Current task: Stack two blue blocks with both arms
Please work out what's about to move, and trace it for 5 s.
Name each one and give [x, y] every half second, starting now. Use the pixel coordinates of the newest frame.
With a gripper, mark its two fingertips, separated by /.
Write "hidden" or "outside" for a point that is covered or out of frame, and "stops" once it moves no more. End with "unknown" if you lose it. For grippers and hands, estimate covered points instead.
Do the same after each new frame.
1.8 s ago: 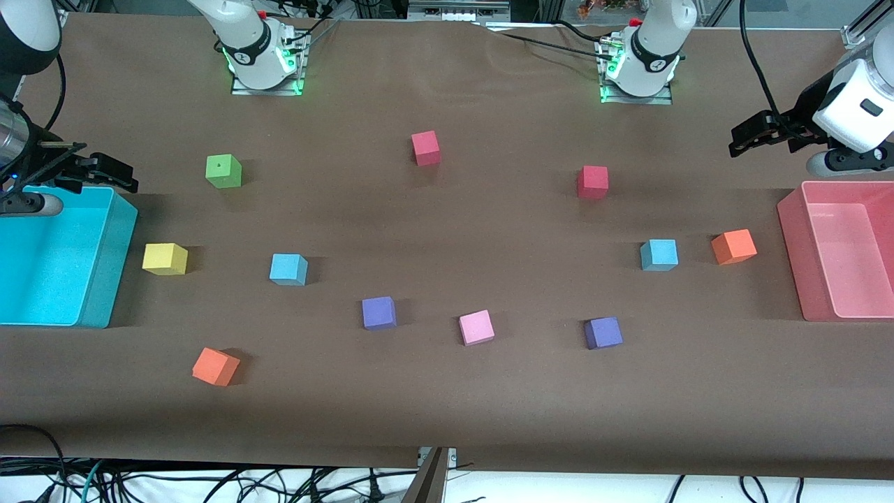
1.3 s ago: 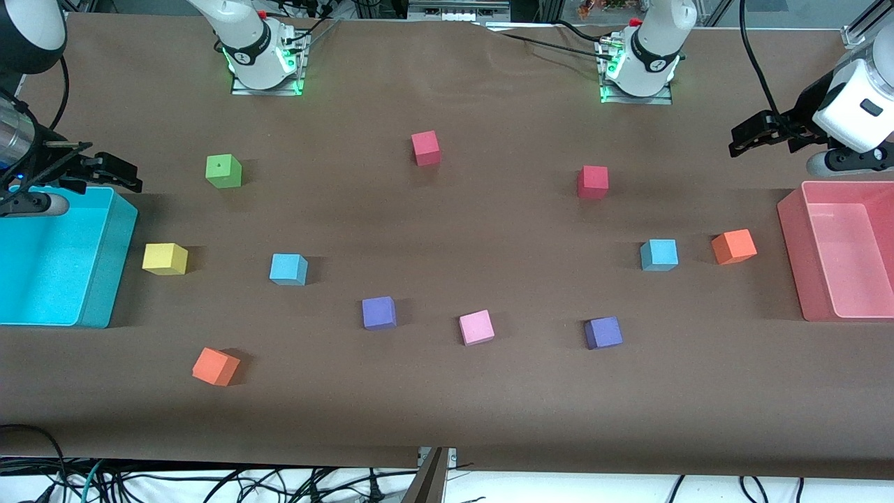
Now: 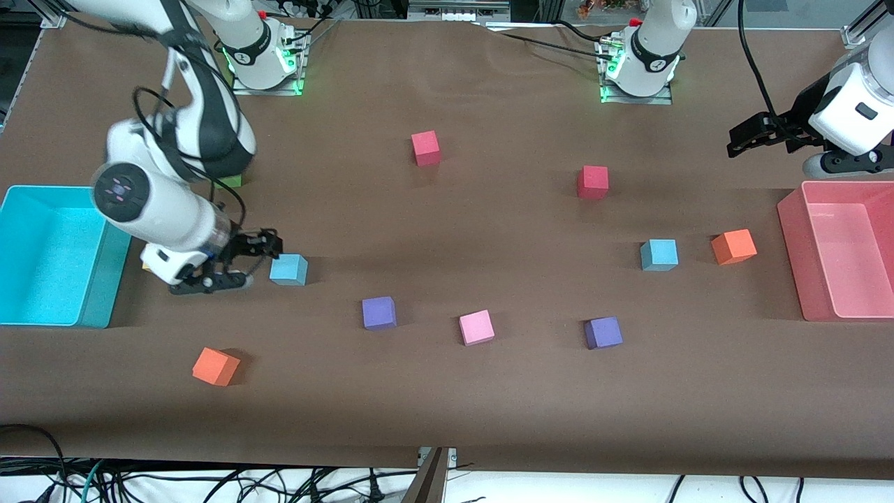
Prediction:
light blue block: [288, 270] [288, 270] [288, 270] [314, 260] [357, 243] [396, 239] [434, 235] [455, 233] stops
light blue block: [659, 254] [659, 254] [659, 254] [659, 254] [659, 254] [659, 254] [659, 254] [659, 254] [659, 254] [663, 256] [607, 242]
robot's left gripper: [730, 151]/[784, 147] [728, 152]/[781, 147] [726, 152]/[778, 147] [725, 153]/[778, 148] [726, 155]/[778, 150] [719, 175]/[768, 169] [677, 226]/[717, 220] [651, 242]/[688, 239] [643, 251]/[678, 249] [650, 255]/[672, 254] [613, 239]/[637, 238]
robot's right gripper: [233, 261]/[276, 257] [256, 274]/[295, 271] [268, 269]/[304, 266] [277, 269]/[301, 267] [348, 234]/[374, 235] [431, 232]/[454, 233] [440, 233]/[469, 233] [435, 232]/[473, 230] [410, 213]/[450, 200] [412, 222]/[443, 200] [401, 230]/[425, 202]

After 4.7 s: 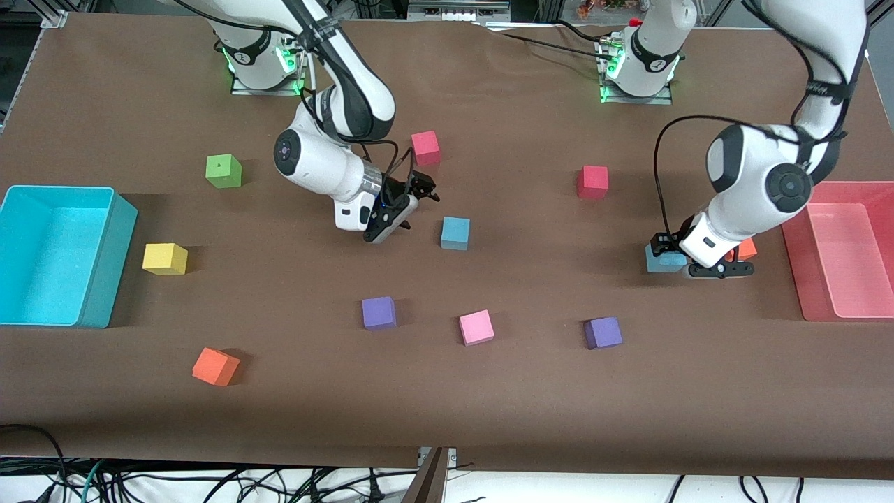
light blue block: [665, 257] [567, 232] [464, 205] [452, 218] stops
robot's left gripper: [654, 252]/[677, 251] [553, 223]/[575, 221] [450, 198]/[471, 194] [438, 210]/[459, 205] [439, 214]/[459, 209] [439, 217]/[459, 212] [442, 221]/[462, 216] [443, 221]/[463, 216] [437, 224]/[473, 214] [448, 229]/[486, 217] [539, 196]/[582, 185]
robot's right gripper: [409, 225]/[436, 200] [403, 231]/[425, 202] [417, 231]/[437, 202] [422, 231]/[442, 202] [426, 232]/[445, 202] [430, 233]/[448, 203] [432, 235]/[450, 204] [431, 235]/[450, 204] [430, 234]/[449, 203] [417, 214]/[436, 184] [408, 204]/[426, 173]

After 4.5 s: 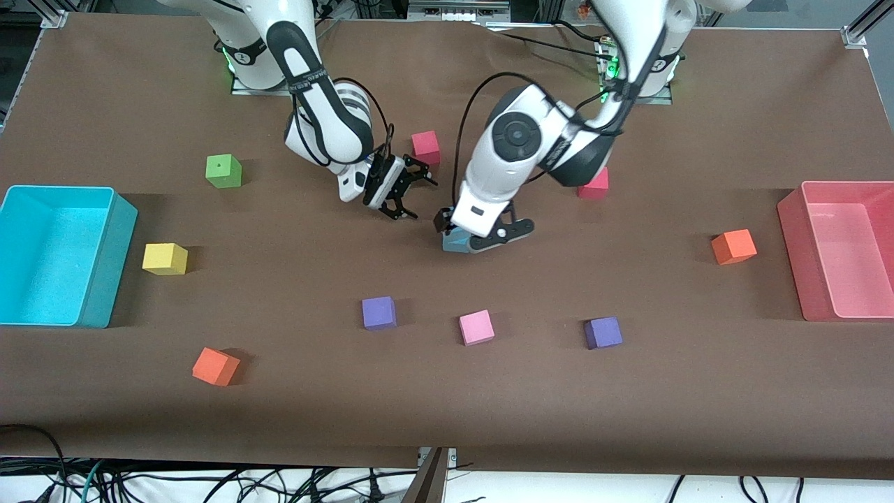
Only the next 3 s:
robot's left gripper: [445, 230]/[483, 218] [529, 199]/[573, 187] [647, 151]/[697, 146] [685, 136]/[740, 131] [692, 136]/[748, 133] [725, 142]/[781, 142] [725, 142]/[781, 143]
robot's right gripper: [418, 216]/[436, 186] [409, 204]/[427, 173] [395, 201]/[409, 167] [354, 191]/[368, 155] [278, 198]/[303, 163] [160, 203]/[209, 189] [81, 169]/[136, 166]

